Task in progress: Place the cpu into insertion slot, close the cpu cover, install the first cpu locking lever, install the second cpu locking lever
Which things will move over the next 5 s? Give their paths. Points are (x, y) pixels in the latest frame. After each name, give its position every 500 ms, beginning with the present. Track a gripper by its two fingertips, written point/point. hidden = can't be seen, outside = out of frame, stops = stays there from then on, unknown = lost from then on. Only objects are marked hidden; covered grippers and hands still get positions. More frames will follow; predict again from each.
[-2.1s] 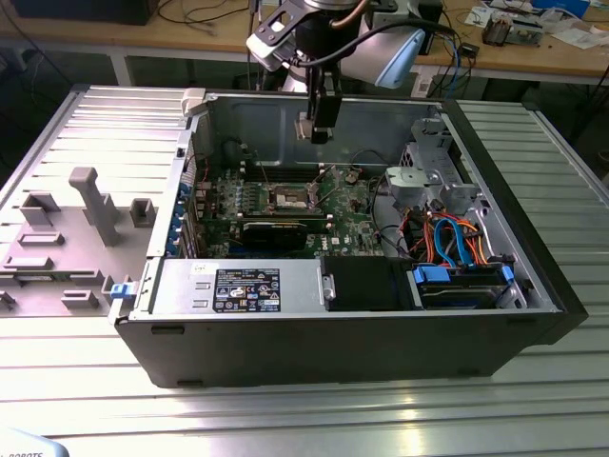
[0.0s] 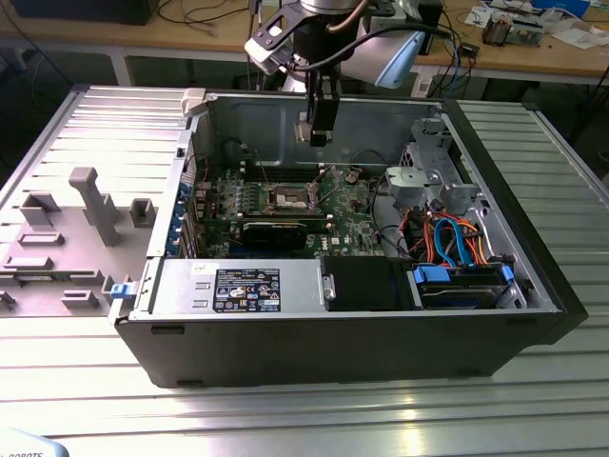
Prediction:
silver CPU chip: (312, 133) (309, 137) (308, 139) (306, 144) (304, 148) (304, 149) (304, 150) (303, 151) (303, 156) (303, 161) (302, 166)
gripper: (316, 145)/(313, 127) (312, 148)/(310, 130) (309, 152)/(307, 133) (307, 159)/(305, 140) (307, 159)/(305, 140) (307, 159)/(305, 140) (307, 159)/(305, 140) (306, 162)/(304, 144) (306, 167)/(304, 149) (305, 171)/(304, 153) (304, 176)/(303, 158)

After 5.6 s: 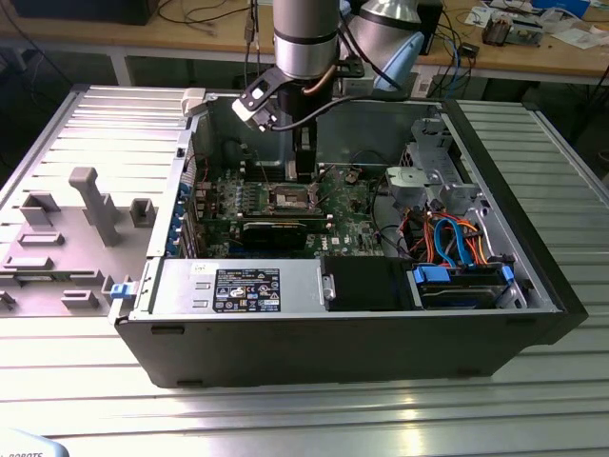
silver CPU chip: (302, 171) (301, 173) (301, 175) (301, 176) (300, 179) (299, 183) (298, 187) (297, 190) (294, 193) stops
gripper: (304, 182)/(303, 163) (303, 186)/(302, 168) (303, 187)/(302, 168) (303, 187)/(302, 168) (303, 187)/(302, 169) (302, 192)/(302, 173) (300, 196)/(299, 178) (299, 200)/(298, 182) (294, 203)/(294, 185) stops

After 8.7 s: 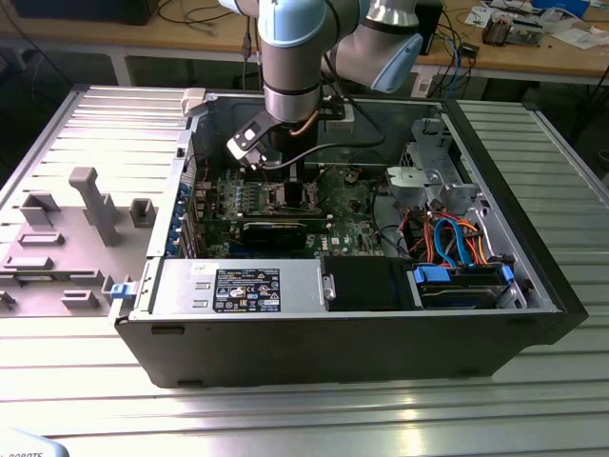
gripper: (294, 208)/(294, 187) (294, 210)/(294, 189) (294, 210)/(294, 189) (295, 208)/(294, 187) (295, 205)/(294, 184) (295, 197)/(295, 183) (293, 190)/(293, 186) stops

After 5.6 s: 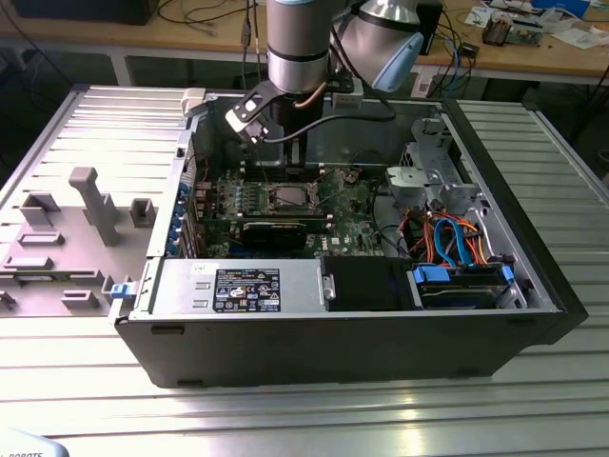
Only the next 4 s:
gripper: (294, 180)/(294, 180) (294, 173)/(294, 172) (294, 166)/(294, 166) (294, 166)/(294, 166) (294, 166)/(294, 166) (294, 166)/(294, 166) (294, 166)/(294, 166) (300, 166)/(300, 166) (304, 166)/(304, 166)

